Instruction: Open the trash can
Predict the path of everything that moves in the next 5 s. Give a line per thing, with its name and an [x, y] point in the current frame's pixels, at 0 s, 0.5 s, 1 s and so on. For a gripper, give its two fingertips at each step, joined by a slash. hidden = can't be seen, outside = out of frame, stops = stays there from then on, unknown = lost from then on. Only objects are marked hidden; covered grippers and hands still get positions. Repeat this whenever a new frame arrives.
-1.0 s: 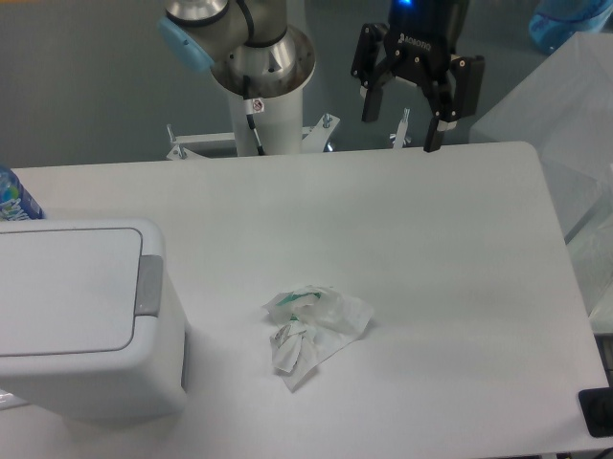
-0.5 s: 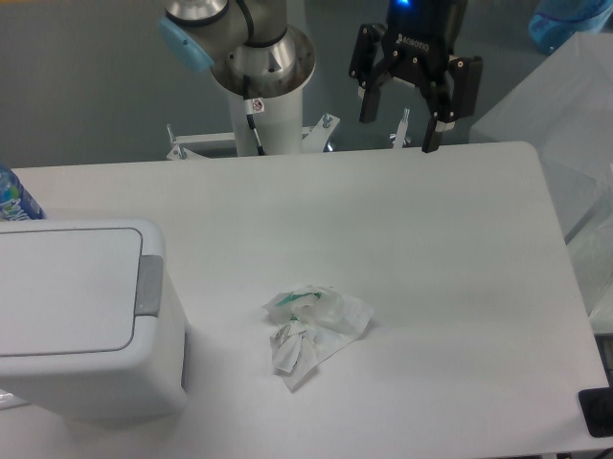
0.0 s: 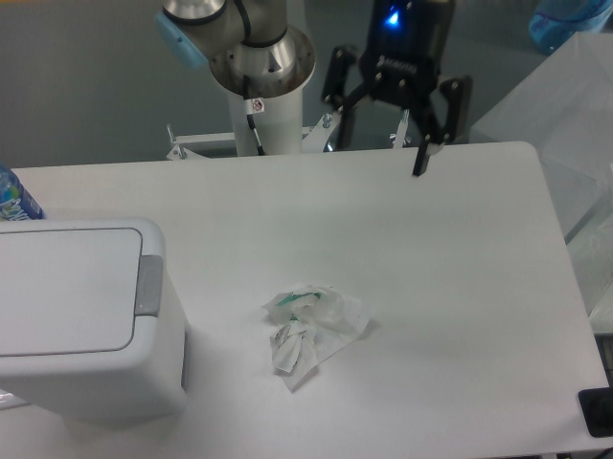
gripper: [402, 203]/[332, 176] [325, 257]/[245, 237] [214, 309]/[137, 285] [208, 324]/[134, 305] [206, 328]/[132, 310] [208, 332]/[135, 314] [208, 332]/[135, 314] [209, 334]/[137, 317] [209, 335]/[137, 318] [220, 339]/[137, 319] [354, 323]/[273, 316]

